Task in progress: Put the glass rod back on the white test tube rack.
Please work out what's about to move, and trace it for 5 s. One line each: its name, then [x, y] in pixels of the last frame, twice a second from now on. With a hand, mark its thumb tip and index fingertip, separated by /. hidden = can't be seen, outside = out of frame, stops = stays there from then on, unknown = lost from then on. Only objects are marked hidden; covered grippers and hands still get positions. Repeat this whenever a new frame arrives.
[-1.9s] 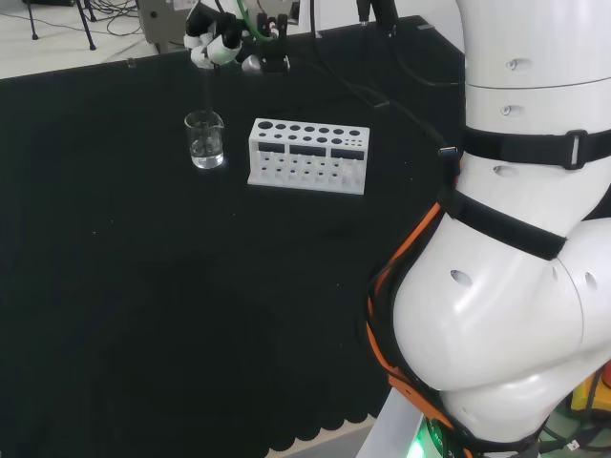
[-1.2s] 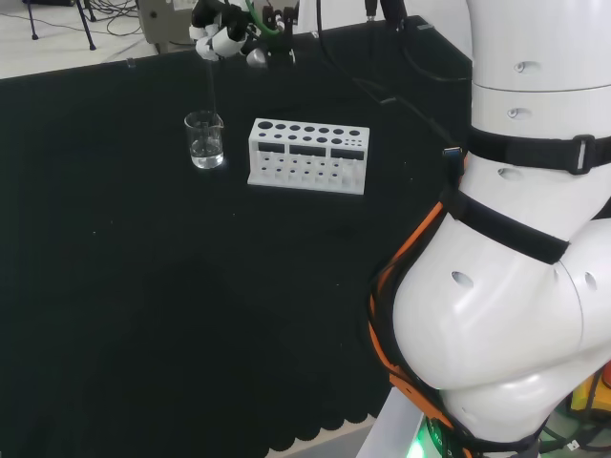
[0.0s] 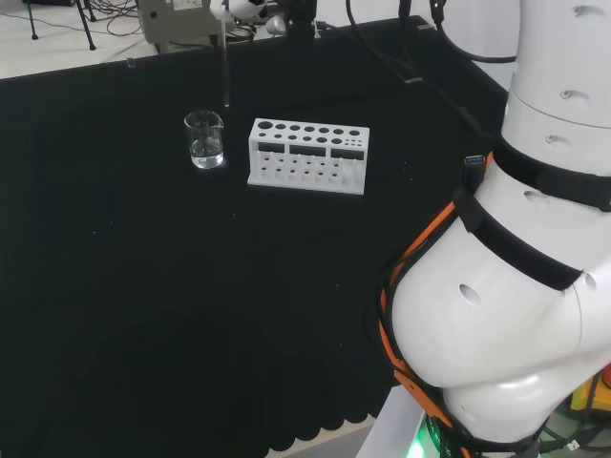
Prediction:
clear glass rod: [225, 52] [249, 48] [271, 43] [290, 42] [296, 50] [302, 58] [296, 68] [289, 77] [291, 80] [293, 83] [294, 85]
five-fingered robot hand: [234, 10]/[220, 13] [259, 4]/[243, 7] [282, 2]/[267, 4] [301, 2]/[287, 3] [307, 10]/[293, 11] [313, 18]/[299, 19] [306, 28]/[292, 30] [300, 37]/[286, 39] [302, 41]/[288, 43] [305, 43]/[291, 46] [305, 45]/[291, 48]

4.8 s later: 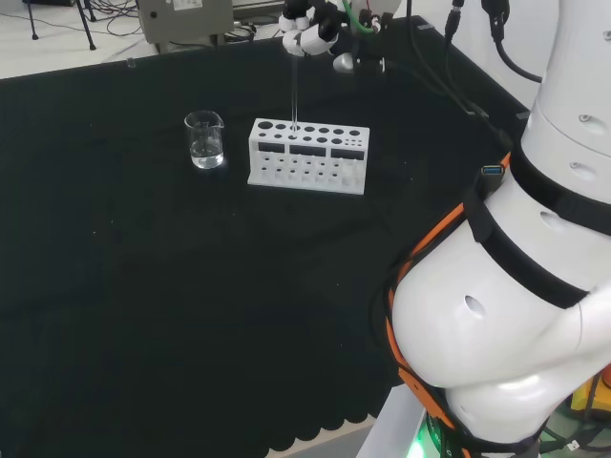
clear glass rod: [294, 84] [295, 87] [295, 91] [296, 94] [295, 97] [294, 100] [293, 104] [294, 108] [295, 112] stops
five-fingered robot hand: [305, 44]/[291, 47] [305, 48]/[292, 51] [306, 51]/[293, 54] [306, 55]/[293, 58] [306, 58]/[293, 61] [305, 61]/[292, 64] [305, 64]/[293, 67] [307, 67]/[294, 71] [308, 71]/[295, 75] [308, 73]/[296, 77] [313, 76]/[301, 81]

